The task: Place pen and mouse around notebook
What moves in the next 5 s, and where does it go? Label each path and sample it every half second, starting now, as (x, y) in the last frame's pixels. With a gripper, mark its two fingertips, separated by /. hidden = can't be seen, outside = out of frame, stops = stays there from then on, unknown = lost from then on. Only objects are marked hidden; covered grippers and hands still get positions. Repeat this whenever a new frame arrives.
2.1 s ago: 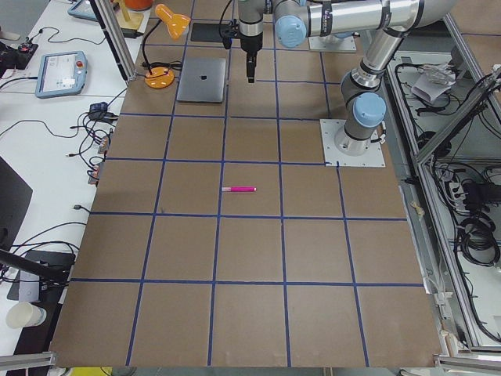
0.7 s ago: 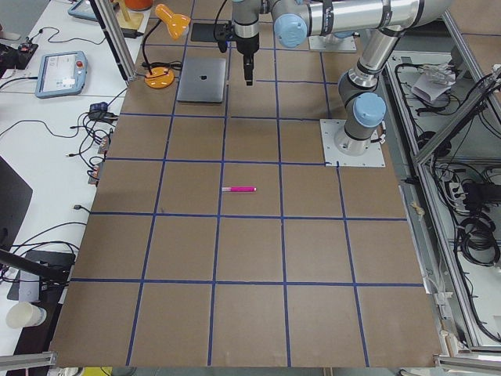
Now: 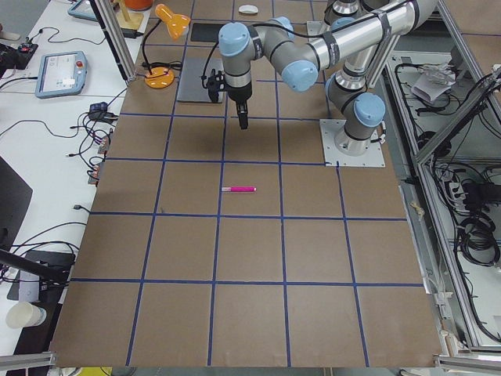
pink pen: (239, 189) (239, 189) (239, 189) (239, 189) (239, 189) (239, 189) (237, 187) (232, 177) (226, 158) (222, 130) (227, 108)
white computer mouse: (248, 9) (248, 9) (248, 9) (248, 9) (248, 9) (248, 9) (248, 7) (248, 6) (245, 4) (235, 2) (223, 9)
left gripper: (244, 128)/(243, 123) (233, 162)/(233, 156) (233, 177)/(233, 170) (234, 192)/(234, 184) (234, 196)/(234, 188) (234, 197)/(234, 188) (233, 190)/(233, 186) (230, 179)/(229, 175) (226, 160)/(224, 157) (223, 132)/(220, 129) (228, 110)/(226, 108)
right gripper: outside outside outside (248, 9)/(248, 3) (248, 11)/(248, 4) (249, 12)/(249, 6) (250, 11)/(249, 4) (249, 9)/(249, 4) (245, 6)/(245, 2) (236, 3)/(235, 0) (224, 11)/(222, 7)

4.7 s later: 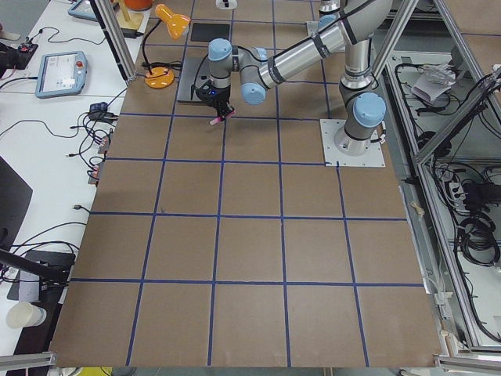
pink pen: (222, 117) (230, 102) (238, 87) (243, 76) stops
white computer mouse: (226, 4) (222, 13) (217, 21) (214, 28) stops
left gripper: (223, 120)/(221, 117) (231, 104)/(229, 102) (239, 88)/(237, 87) (245, 77)/(242, 76) (245, 78)/(241, 77) (246, 79)/(241, 78) (249, 81)/(238, 79) (246, 80)/(237, 81) (243, 79)/(236, 83) (241, 81)/(237, 82) (239, 84)/(237, 81)
right gripper: (227, 6)/(225, 2) (222, 14)/(220, 10) (216, 23)/(216, 18) (213, 28)/(212, 23) outside outside outside outside outside outside outside

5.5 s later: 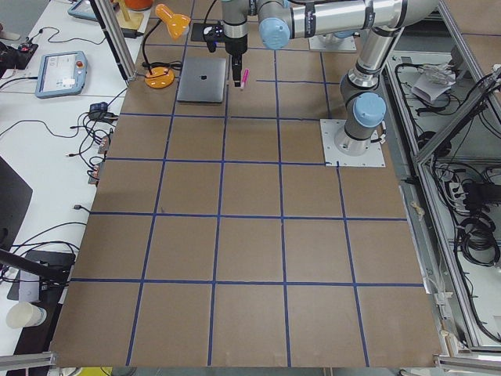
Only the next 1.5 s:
left gripper: (237, 86)/(237, 81) (242, 83)/(242, 77) (246, 80)/(246, 74) (247, 79)/(247, 74)

